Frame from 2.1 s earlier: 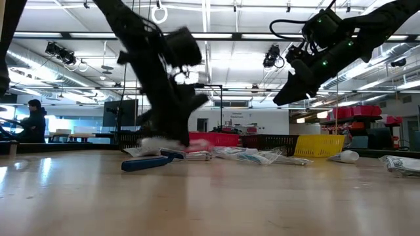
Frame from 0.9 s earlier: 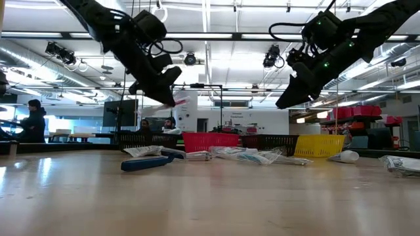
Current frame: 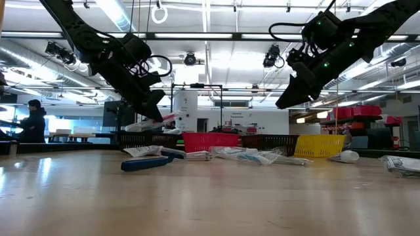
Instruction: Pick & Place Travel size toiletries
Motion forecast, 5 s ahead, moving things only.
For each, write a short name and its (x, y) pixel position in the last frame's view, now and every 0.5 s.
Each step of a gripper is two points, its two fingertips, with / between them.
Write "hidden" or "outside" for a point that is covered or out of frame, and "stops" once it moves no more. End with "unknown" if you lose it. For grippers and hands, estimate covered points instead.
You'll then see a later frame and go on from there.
wrapped pink toothbrush: (153, 123) (155, 129) (157, 133) (160, 133) stops
small white tube: (143, 151) (143, 151) (143, 151) (143, 151) (143, 151) (143, 151) (143, 151) (145, 150) (146, 149) (151, 148) (170, 148)
robot's left gripper: (161, 120)/(162, 120) (162, 131)/(163, 131) (158, 133)/(163, 134) (165, 108)/(170, 108) (167, 107)/(172, 104) (140, 125)/(148, 123) (132, 138)/(142, 135) (131, 155)/(141, 154) (133, 156)/(139, 156) (135, 158)/(138, 157) (163, 138)/(164, 137)

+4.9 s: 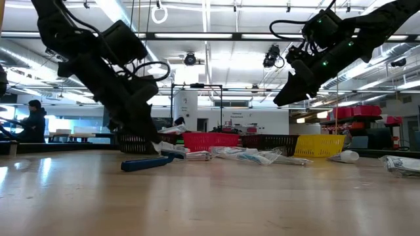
small white tube: (169, 148) (171, 147) (196, 112) (208, 124) (207, 134) (205, 137) hidden hidden hidden hidden hidden
robot's left gripper: (158, 142)/(160, 141) (161, 139)/(161, 139) (191, 103)/(191, 103) (208, 117)/(208, 117) (203, 128)/(203, 128) (202, 129)/(202, 129) (201, 132)/(201, 132) (200, 128)/(204, 128) (204, 87)/(208, 86) (181, 80)/(184, 78) (175, 86)/(178, 84)
robot's right gripper: (274, 102)/(278, 105) (274, 102)/(278, 105) (275, 102)/(278, 105) (274, 101)/(278, 104) (274, 102)/(278, 104) (274, 101)/(278, 104) (274, 101)/(278, 104) (274, 101)/(278, 104) (275, 101)/(277, 105) (283, 102)/(283, 108) (280, 132)/(282, 136)

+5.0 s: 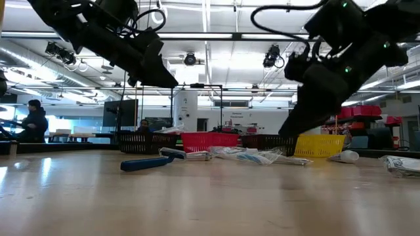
small clear packet: (291, 161) (291, 161) (290, 160) (289, 156) (282, 139) (272, 119) hidden hidden hidden hidden hidden
robot's right gripper: (280, 135)/(282, 138) (278, 163)/(281, 162) (278, 164)/(280, 164) (277, 163)/(278, 163) (271, 121)/(273, 122) (269, 123)/(271, 124) (270, 141)/(273, 141) (268, 141)/(273, 141) (261, 114)/(268, 116) (270, 110)/(273, 113) (267, 102)/(268, 109)

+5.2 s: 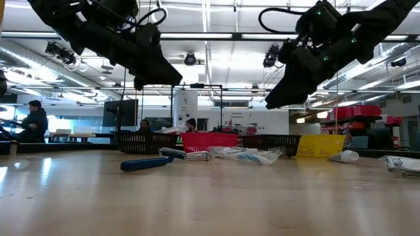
blue razor: (153, 161) (153, 161) (153, 161) (153, 161) (153, 161) (153, 161) (146, 161) (145, 161) (153, 147) (197, 101) (212, 80)
robot's left gripper: (180, 82)/(182, 77) (175, 74)/(178, 67) (158, 107)/(164, 99) (146, 133)/(160, 123) (142, 161)/(157, 156) (142, 167)/(156, 163) (135, 169)/(138, 169) (135, 169)/(138, 170) (147, 146)/(148, 147) (197, 97)/(198, 97) (213, 77)/(214, 77)
robot's right gripper: (266, 101)/(268, 107) (264, 99)/(266, 105) (265, 102)/(268, 106) (265, 108)/(267, 110) (257, 106)/(259, 108) (257, 106)/(259, 108) (257, 106)/(259, 108) (257, 106)/(258, 108) (254, 99)/(255, 103) (256, 86)/(255, 90) (279, 60)/(276, 67)

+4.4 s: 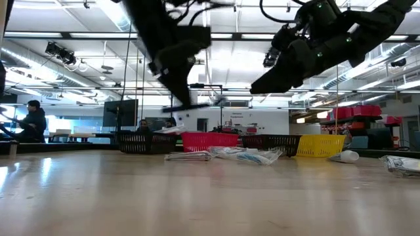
blue razor: (194, 106) (209, 84) (224, 63) (232, 49) (233, 44) (234, 42) (234, 42) (235, 55) (284, 85) (305, 112) (312, 131)
robot's left gripper: (189, 107)/(190, 107) (211, 77)/(212, 76) (227, 61)/(228, 60) (231, 52)/(231, 51) (231, 49)/(232, 48) (232, 47)/(232, 46) (232, 47)/(232, 46) (229, 55)/(231, 51) (220, 71)/(224, 67) stops
robot's right gripper: (252, 87)/(251, 91) (279, 63)/(276, 69) (261, 63)/(260, 71) (242, 42)/(240, 52) (239, 30)/(237, 41) (234, 33)/(232, 42) (233, 35)/(232, 39) (232, 47)/(232, 49) (285, 86)/(286, 86) (305, 114)/(306, 114) (310, 135)/(312, 135)

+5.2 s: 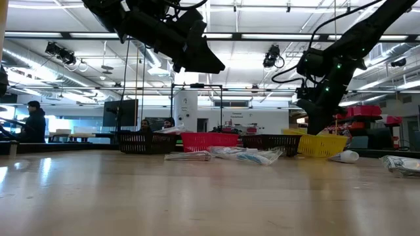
wrapped blue toothbrush: (243, 156) (243, 156) (243, 156) (243, 156) (243, 156) (243, 156) (243, 156) (247, 154) (250, 130) (252, 91) (254, 52)
robot's left gripper: (219, 71)/(224, 68) (219, 71)/(224, 68) (211, 86)/(215, 84) (209, 90)/(213, 87) (212, 90)/(213, 88) (209, 91)/(212, 90) (209, 91)/(212, 90) (209, 91)/(212, 90) (208, 91)/(213, 88) (226, 66)/(230, 58) (225, 47)/(227, 39)
robot's right gripper: (310, 136)/(312, 136) (305, 134)/(310, 134) (287, 120)/(294, 121) (271, 107)/(275, 110) (267, 96)/(270, 104) (246, 115)/(253, 122) (241, 156)/(249, 159) (244, 161)/(247, 162) (260, 112)/(262, 112) (264, 58)/(265, 60) (255, 54)/(255, 57)

